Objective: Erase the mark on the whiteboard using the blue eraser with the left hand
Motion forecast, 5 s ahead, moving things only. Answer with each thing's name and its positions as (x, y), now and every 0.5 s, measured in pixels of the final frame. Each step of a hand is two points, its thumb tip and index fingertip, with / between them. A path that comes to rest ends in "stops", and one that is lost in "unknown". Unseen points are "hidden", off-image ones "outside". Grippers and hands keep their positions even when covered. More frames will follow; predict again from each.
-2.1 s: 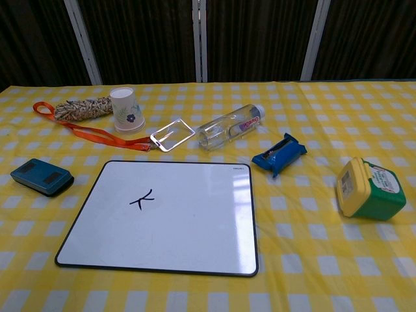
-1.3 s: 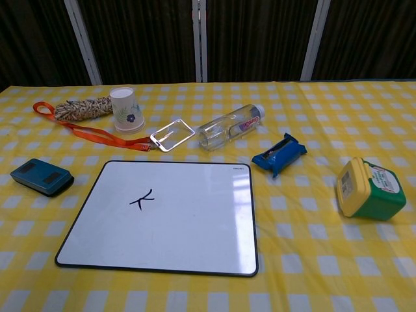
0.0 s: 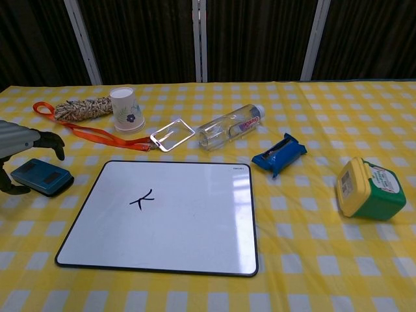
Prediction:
blue eraser: (42, 177) (42, 177) (45, 170) (66, 150) (131, 177) (175, 200) (160, 201) (126, 192) (150, 199) (181, 201) (160, 191)
left robot hand: (29, 190)/(62, 159) (35, 193)/(62, 168) (46, 183)/(61, 161) (66, 164)/(81, 138) (130, 193)/(145, 166) (175, 217)/(190, 188) (160, 218)/(176, 190) (127, 208)/(142, 182) (152, 216)/(167, 188) (183, 219)/(199, 190) (163, 208)/(177, 181)

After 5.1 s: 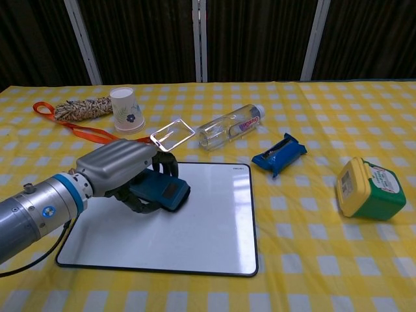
blue eraser: (157, 189) (129, 182) (155, 195) (177, 202) (176, 196) (170, 189) (170, 185) (189, 194) (171, 192) (119, 170) (57, 138)
left robot hand: (160, 206)/(174, 180) (132, 198)/(145, 173) (157, 212)/(172, 185) (180, 220)/(195, 192) (179, 213)/(193, 186) (173, 206)/(186, 178) (174, 202)/(185, 174) (194, 211)/(205, 182) (176, 209)/(187, 180) (124, 186)/(135, 159) (63, 154)/(74, 126)

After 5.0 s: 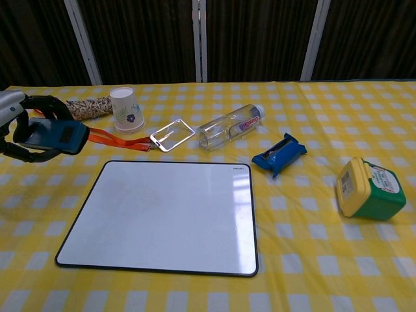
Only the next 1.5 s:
blue eraser: (53, 136) (36, 170) (34, 190) (33, 194)
left robot hand: (59, 152)/(70, 123) (40, 185)/(53, 158) (20, 207)/(48, 141) outside

